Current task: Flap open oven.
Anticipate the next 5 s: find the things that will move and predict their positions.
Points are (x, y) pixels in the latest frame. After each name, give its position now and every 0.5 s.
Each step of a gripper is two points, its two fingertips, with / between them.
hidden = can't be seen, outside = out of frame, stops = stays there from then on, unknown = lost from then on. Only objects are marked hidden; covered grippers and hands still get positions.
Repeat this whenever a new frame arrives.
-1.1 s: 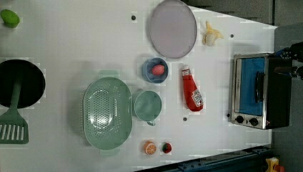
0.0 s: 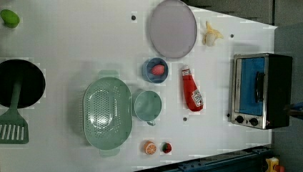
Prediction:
blue oven door with black handle: (251, 86) (251, 86) (251, 86) (251, 86) (251, 86) (251, 86) (251, 86) (245, 86) (238, 86) (231, 86) (226, 86)
black robot gripper: (285, 111)/(285, 107) (271, 110)/(271, 107) (274, 96)/(274, 93) (271, 92)/(271, 89) (264, 92)/(264, 90) (260, 92)/(260, 89) (258, 90)/(258, 88) (245, 89)/(245, 87) (231, 88)/(231, 86) (218, 89)/(218, 86) (208, 90)/(208, 87)

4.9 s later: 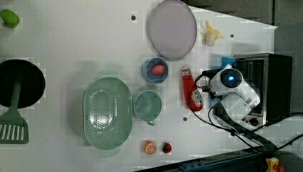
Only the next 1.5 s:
black robot gripper: (208, 90)/(208, 87) (207, 87)/(207, 84) (215, 76)/(215, 71) (228, 68)/(228, 65)

